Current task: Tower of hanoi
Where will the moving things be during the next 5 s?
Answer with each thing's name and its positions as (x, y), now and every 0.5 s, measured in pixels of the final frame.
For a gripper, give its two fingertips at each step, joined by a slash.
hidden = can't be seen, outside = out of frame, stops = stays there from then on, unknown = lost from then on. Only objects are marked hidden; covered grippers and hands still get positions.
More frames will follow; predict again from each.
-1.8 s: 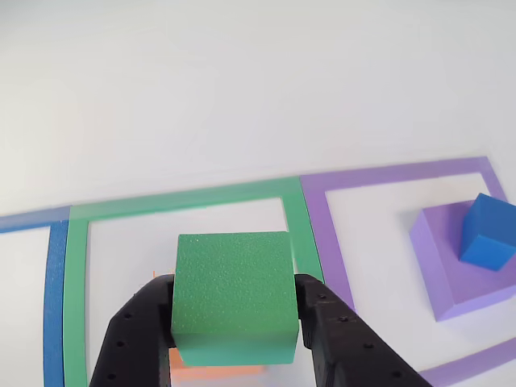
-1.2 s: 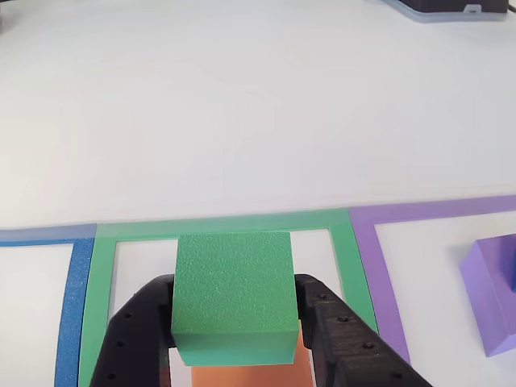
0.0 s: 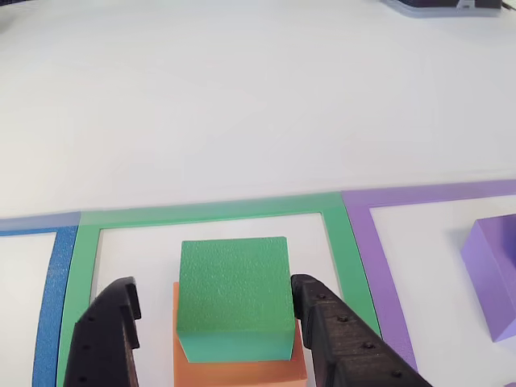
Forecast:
green cube: (235, 300) (204, 360) (152, 324) (86, 223) (60, 257) (44, 277) hidden hidden hidden hidden hidden
small blue cube: hidden (464, 332) (385, 254) (253, 124) (226, 143) (202, 185) (203, 247) (221, 273) (221, 288) (228, 293) (248, 290)
large purple block: (512, 276) (466, 324) (375, 265) (254, 135) (229, 153) (208, 200) (209, 272) (224, 301) (224, 314) (229, 318) (238, 313)
black robot gripper: (130, 280)/(296, 277) (134, 279)/(296, 277) (181, 280)/(296, 277) (256, 281)/(295, 277) (172, 280)/(295, 277) (112, 281)/(295, 277) (95, 283)/(295, 277) (95, 283)/(295, 277) (99, 282)/(295, 277) (167, 278)/(295, 277) (201, 278)/(298, 277)

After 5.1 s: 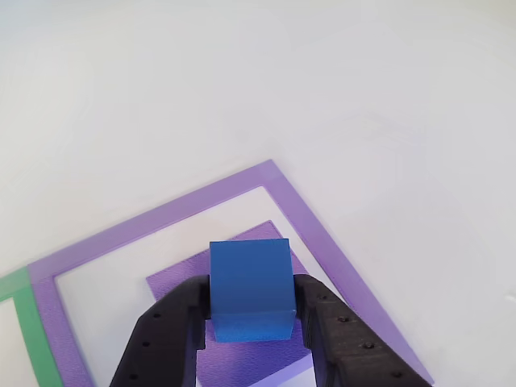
green cube: hidden (162, 207) (216, 169) (238, 205) (252, 285) (256, 306) (254, 310) (233, 311) (221, 352) (195, 294) (127, 184)
small blue cube: (252, 289) (252, 289) (252, 289) (252, 289) (252, 289) (252, 289) (252, 289) (237, 288) (226, 339) (197, 289) (124, 179)
large purple block: (239, 311) (310, 201) (377, 146) (433, 187) (483, 260) (502, 280) (509, 282) (498, 280) (472, 312) (396, 251) (279, 122)
black robot gripper: (206, 278)/(298, 277) (206, 278)/(298, 277) (206, 278)/(298, 277) (206, 278)/(298, 277) (206, 278)/(298, 277) (206, 278)/(298, 277) (206, 278)/(298, 277) (157, 279)/(296, 277) (101, 283)/(295, 277) (177, 282)/(295, 277) (254, 281)/(295, 277)

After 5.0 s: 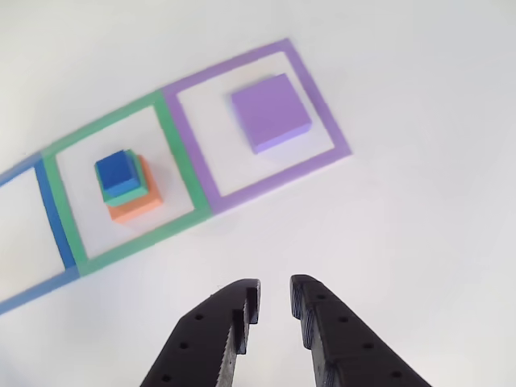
green cube: (122, 178) (60, 237) (2, 292) hidden hidden hidden hidden hidden hidden hidden hidden
large purple block: (271, 114) (203, 134) (136, 158) (117, 225) (120, 263) (125, 290) (138, 305) (151, 320) (173, 329) (174, 337) (182, 338)
black robot gripper: (256, 281)/(295, 277) (180, 281)/(295, 277) (108, 282)/(295, 277) (47, 294)/(295, 277) (6, 306)/(295, 277) (0, 309)/(295, 277) stops

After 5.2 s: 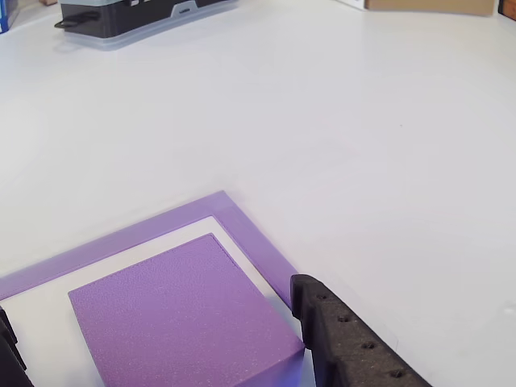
green cube: hidden hidden hidden hidden hidden hidden hidden (349, 285) (398, 321) (504, 357) hidden
small blue cube: hidden hidden hidden hidden hidden hidden hidden (356, 285) (414, 321) (514, 363) hidden
large purple block: (186, 338) (192, 324) (198, 313) (205, 301) stops
black robot gripper: (0, 309)/(295, 277) (0, 309)/(295, 277) (46, 297)/(297, 277) (92, 285)/(299, 277) (101, 282)/(299, 277) stops

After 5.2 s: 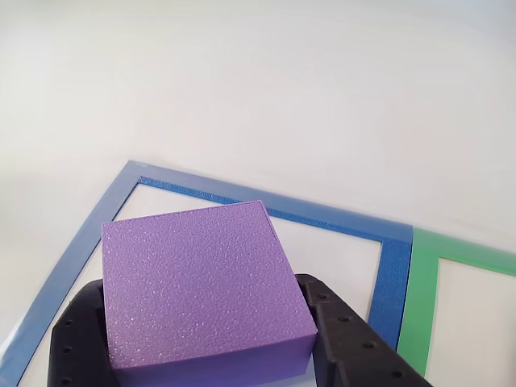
green cube: hidden hidden hidden hidden hidden (397, 311) (280, 185) (207, 189) (184, 266) (188, 299) (201, 309)
small blue cube: hidden hidden hidden hidden hidden hidden (287, 182) (210, 181) (184, 253) (188, 279) (204, 283)
large purple block: (206, 298) (206, 298) (202, 297) (200, 339) (199, 359) (174, 275) (108, 179) (35, 214) (6, 291) (1, 323) (1, 333)
black robot gripper: (101, 282)/(299, 277) (101, 282)/(299, 277) (92, 284)/(296, 277) (64, 289)/(295, 277) (120, 287)/(295, 277) (241, 280)/(295, 277) (227, 280)/(295, 277) (132, 281)/(295, 277) (85, 285)/(295, 277) (80, 286)/(295, 277) (80, 286)/(295, 277)

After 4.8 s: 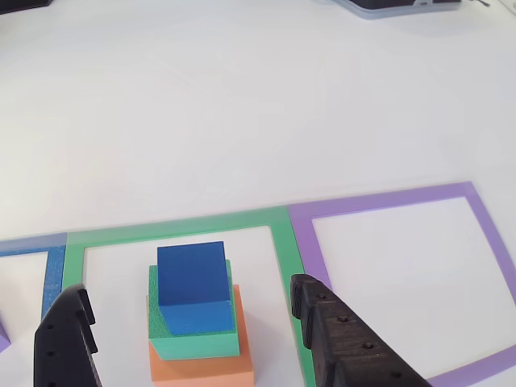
green cube: (193, 311) (212, 312) (228, 334) (252, 334) (265, 342) (282, 349) (333, 237) (402, 245) (482, 332) hidden hidden
small blue cube: (194, 288) (217, 285) (233, 309) (249, 309) stops
large purple block: (1, 335) (1, 333) (1, 341) (2, 335) (3, 332) (27, 323) (129, 207) (192, 192) (228, 246) (251, 316) (249, 320)
black robot gripper: (80, 286)/(295, 277) (82, 286)/(295, 277) (106, 284)/(295, 277) (176, 278)/(296, 277) (206, 278)/(298, 277) stops

